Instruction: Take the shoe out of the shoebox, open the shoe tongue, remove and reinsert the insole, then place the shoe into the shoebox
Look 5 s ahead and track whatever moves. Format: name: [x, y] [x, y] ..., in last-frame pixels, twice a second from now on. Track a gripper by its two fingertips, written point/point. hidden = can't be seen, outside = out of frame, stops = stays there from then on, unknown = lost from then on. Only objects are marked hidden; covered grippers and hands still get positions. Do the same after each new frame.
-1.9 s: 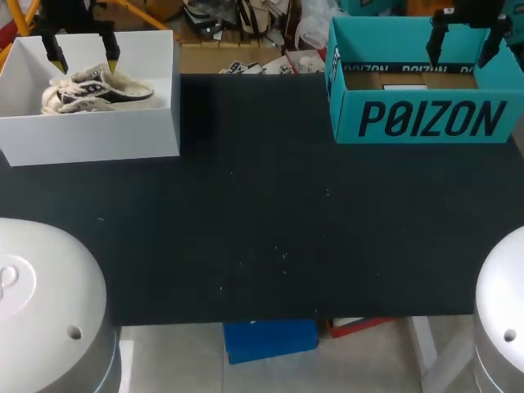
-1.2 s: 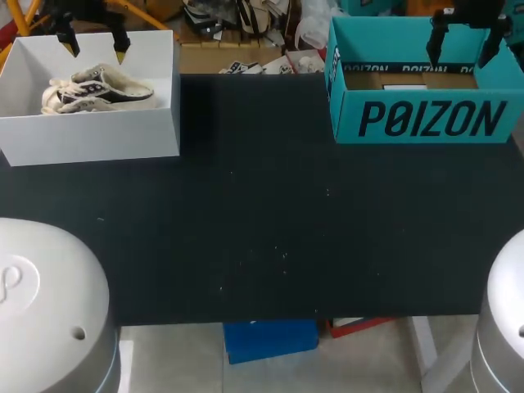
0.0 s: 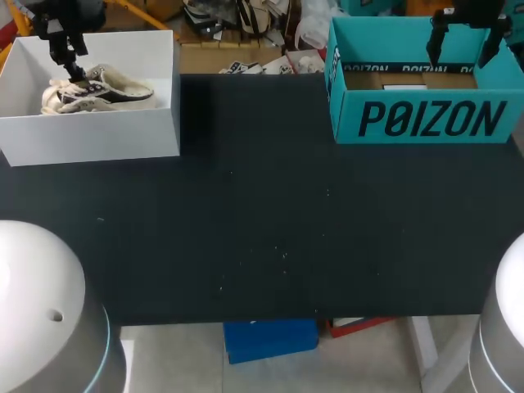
black and white canvas shoe: [95, 117] [95, 117] [95, 117] [95, 117] [95, 117] [90, 108] [90, 74] [131, 65] [190, 84] [241, 129] [255, 163]
robot's left gripper: [84, 52]/[87, 81] [78, 69]/[72, 87] [81, 86]/[77, 101] [87, 97]/[85, 110] [94, 105]/[92, 115] [94, 103]/[93, 104] [90, 56]/[89, 56] [121, 31]/[121, 31] [197, 61]/[197, 62] [248, 105]/[248, 106] [263, 144]/[263, 145]

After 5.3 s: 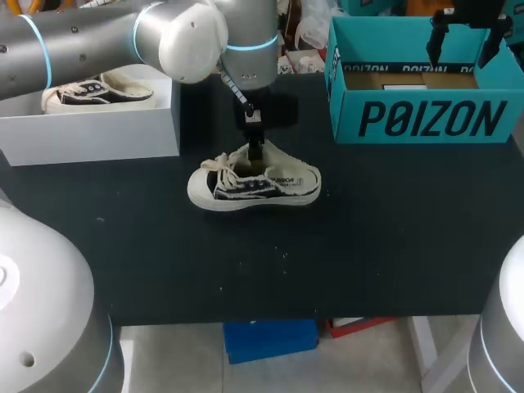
black and white canvas shoe: [254, 181] [253, 188] [253, 195] stops
robot's left gripper: [261, 161]/[261, 162] [258, 178]/[258, 179] [263, 156]/[262, 169] [249, 123]/[243, 152] [233, 126]/[224, 160] [217, 124]/[210, 161] [205, 134]/[200, 172] [205, 141]/[201, 180] stops
robot's right gripper: [434, 64]/[476, 62] [434, 64]/[475, 62] [434, 64]/[476, 62] [434, 64]/[475, 62] [434, 64]/[476, 62] [434, 64]/[475, 62] [434, 64]/[476, 62] [428, 58]/[467, 52] [437, 71]/[464, 55] [434, 97]/[441, 70] [427, 120]/[413, 86]

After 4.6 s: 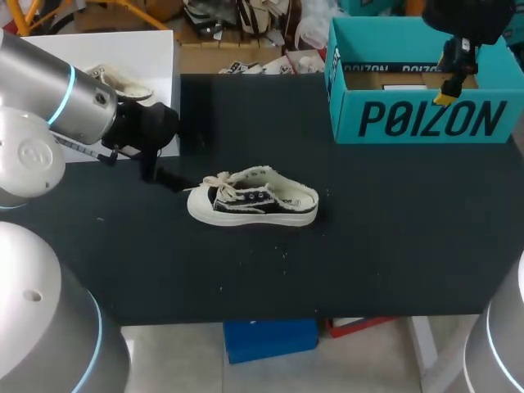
robot's right gripper: [437, 100]/[440, 71] [419, 130]/[401, 95] [390, 164]/[366, 129] [364, 173]/[343, 138] [363, 172]/[342, 137] [363, 174]/[342, 138] [339, 187]/[329, 150] [321, 203]/[318, 167] [311, 215]/[311, 180] [306, 219]/[307, 185] [300, 221]/[301, 189]

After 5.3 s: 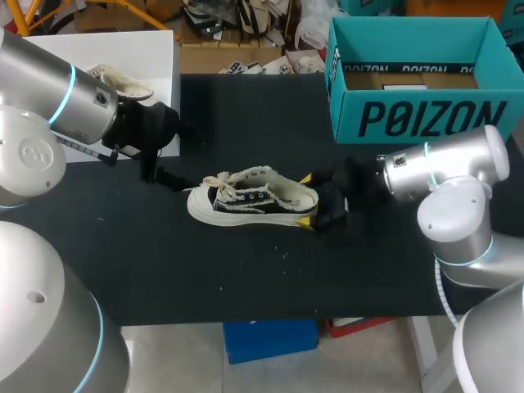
robot's left gripper: [204, 141]/[201, 180] [205, 141]/[201, 180] [207, 147]/[206, 185] [224, 155]/[234, 189] [224, 150]/[241, 180] [226, 153]/[257, 167] [229, 162]/[268, 164] [235, 167]/[276, 166] [240, 172]/[279, 181] [237, 179]/[274, 190] [245, 179]/[263, 185]

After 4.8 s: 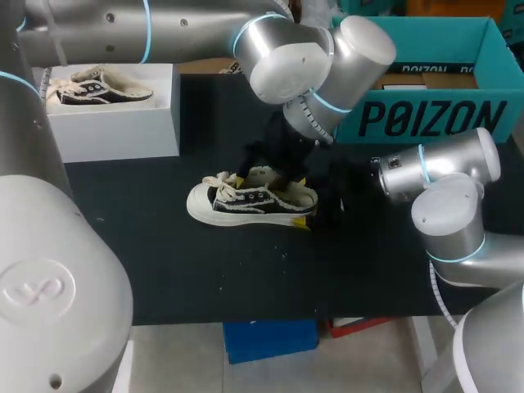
robot's left gripper: [240, 179]/[268, 189] [252, 180]/[255, 181] [250, 170]/[250, 170] [235, 164]/[236, 164] [223, 164]/[224, 164] [212, 168]/[213, 168] [205, 181]/[208, 180] [183, 187]/[216, 180] [172, 191]/[212, 182] [177, 183]/[217, 172] [188, 163]/[230, 153]

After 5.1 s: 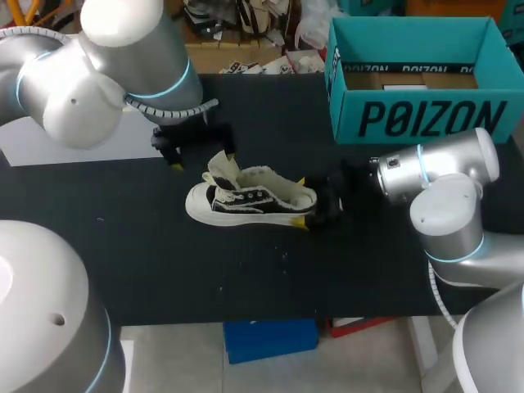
robot's left gripper: [190, 161]/[232, 152] [215, 145]/[253, 148] [227, 138]/[260, 153] [249, 142]/[258, 158] [261, 155]/[261, 155] [257, 160]/[257, 160] [261, 170]/[261, 170] [259, 183]/[259, 183] [262, 194]/[262, 194] [265, 203]/[265, 203] [268, 209]/[268, 209]

